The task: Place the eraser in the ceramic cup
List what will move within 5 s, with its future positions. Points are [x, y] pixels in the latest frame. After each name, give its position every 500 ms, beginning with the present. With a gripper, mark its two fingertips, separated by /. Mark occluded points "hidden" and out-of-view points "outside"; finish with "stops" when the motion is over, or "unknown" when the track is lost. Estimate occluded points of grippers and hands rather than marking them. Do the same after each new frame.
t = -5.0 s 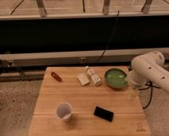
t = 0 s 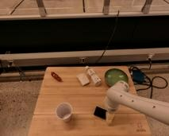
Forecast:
black eraser: [104, 114] [101, 113] [97, 112] [94, 111] [91, 110] [88, 110] [85, 109] [82, 108] [79, 107] [75, 106] [72, 106]
white cup: [64, 112] [63, 113] [62, 113] [62, 113] [61, 113] [60, 114] [59, 114] [58, 114] [57, 115] [57, 115] [56, 115]
robot's right gripper: [107, 120]/[103, 102] [107, 121]/[102, 102] [106, 117]/[103, 106] [105, 112]/[104, 110] [105, 109]/[105, 108] [105, 108]/[104, 106] [102, 105]/[102, 104] [98, 103]/[97, 101] [91, 101]/[90, 100] [81, 102]/[80, 100] [75, 103]/[74, 101]

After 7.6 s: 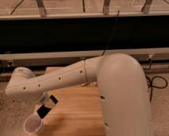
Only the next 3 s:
black eraser: [47, 107] [43, 106] [39, 105] [38, 105] [34, 110] [27, 120] [25, 125]
white cup: [34, 125] [31, 126] [29, 127] stops
robot's right gripper: [50, 105]/[49, 103] [45, 104]/[44, 103] [42, 102]/[41, 101] [42, 101]/[41, 100] [37, 105]/[36, 104] [31, 116]/[29, 116] [29, 123]/[27, 122]

